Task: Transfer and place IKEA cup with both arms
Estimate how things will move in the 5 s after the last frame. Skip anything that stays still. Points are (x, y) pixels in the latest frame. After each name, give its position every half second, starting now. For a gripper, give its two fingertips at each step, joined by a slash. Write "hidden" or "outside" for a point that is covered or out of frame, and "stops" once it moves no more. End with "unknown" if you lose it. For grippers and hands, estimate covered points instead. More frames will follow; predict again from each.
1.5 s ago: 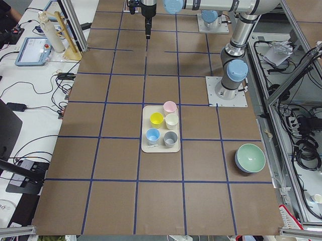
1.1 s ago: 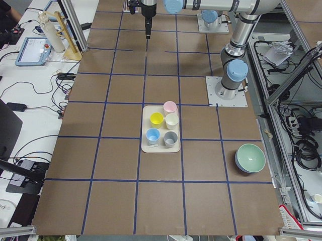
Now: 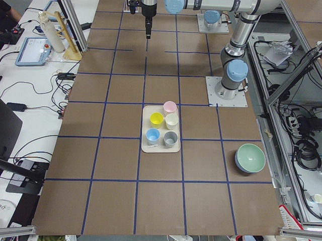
robot's left gripper: (148, 39)/(148, 29) (149, 39)/(148, 28) (147, 40)/(145, 26) (144, 31)/(142, 14) (141, 12)/outside outside outside outside outside outside outside
robot's right gripper: outside outside outside outside outside outside stops

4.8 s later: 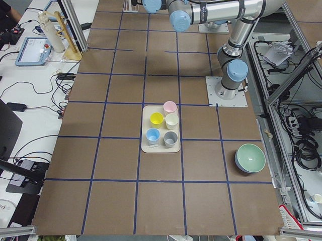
light blue cup: hidden hidden hidden (146, 46) (149, 76) (151, 89) (152, 99) (152, 107) stops
robot's left gripper: outside outside (147, 7)/(147, 7) (147, 41)/(147, 40) (150, 72)/(150, 71) (150, 92)/(150, 92) (153, 100)/(153, 99) (153, 103)/(153, 102) (151, 105)/(152, 102) (151, 100)/(152, 91) (148, 68)/(148, 60)
robot's right gripper: outside/(152, 0) outside/(151, 2) outside (142, 0)/(147, 8) (146, 8)/(151, 7) (151, 2)/outside (157, 1)/outside outside outside outside outside

